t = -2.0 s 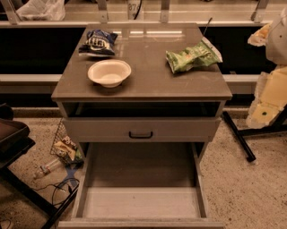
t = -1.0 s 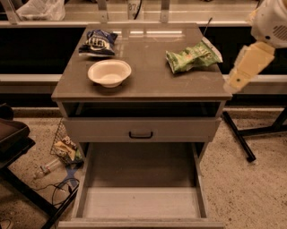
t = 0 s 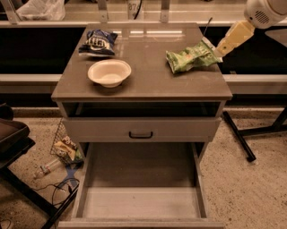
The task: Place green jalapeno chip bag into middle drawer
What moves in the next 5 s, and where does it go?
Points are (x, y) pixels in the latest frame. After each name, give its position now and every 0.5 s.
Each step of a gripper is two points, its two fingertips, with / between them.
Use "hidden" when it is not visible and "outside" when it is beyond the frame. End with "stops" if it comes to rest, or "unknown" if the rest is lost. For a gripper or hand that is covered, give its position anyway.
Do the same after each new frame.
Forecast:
green jalapeno chip bag: (194, 56) (194, 56) (194, 56) (194, 56) (194, 57) (194, 57) (193, 58) (191, 57) (191, 56) (192, 56) (201, 51)
robot gripper: (216, 55)/(236, 26) (214, 57)/(230, 31) (207, 61)/(220, 39) (201, 65)/(211, 44) (196, 68)/(206, 46) (192, 70)/(200, 47) (191, 68)/(196, 50) (191, 63)/(195, 52) (193, 59)/(196, 54) (195, 59)/(197, 54) (204, 55)/(205, 50)

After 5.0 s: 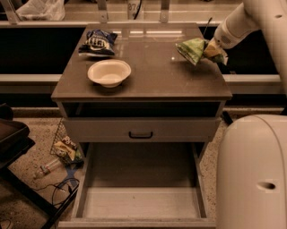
green jalapeno chip bag: (201, 51) (233, 46) (256, 66) (268, 94) (264, 113) (253, 121) (235, 141) (211, 175) (195, 186) (179, 187) (162, 187)
robot gripper: (204, 55)/(205, 50) (236, 51)/(238, 45) (260, 73)/(262, 66) (272, 102)/(275, 94) (268, 119)/(271, 111) (257, 126)/(260, 118) (239, 147)/(242, 139) (216, 180)/(218, 172) (198, 188)/(200, 182) (182, 189)/(183, 182) (165, 189)/(167, 183)

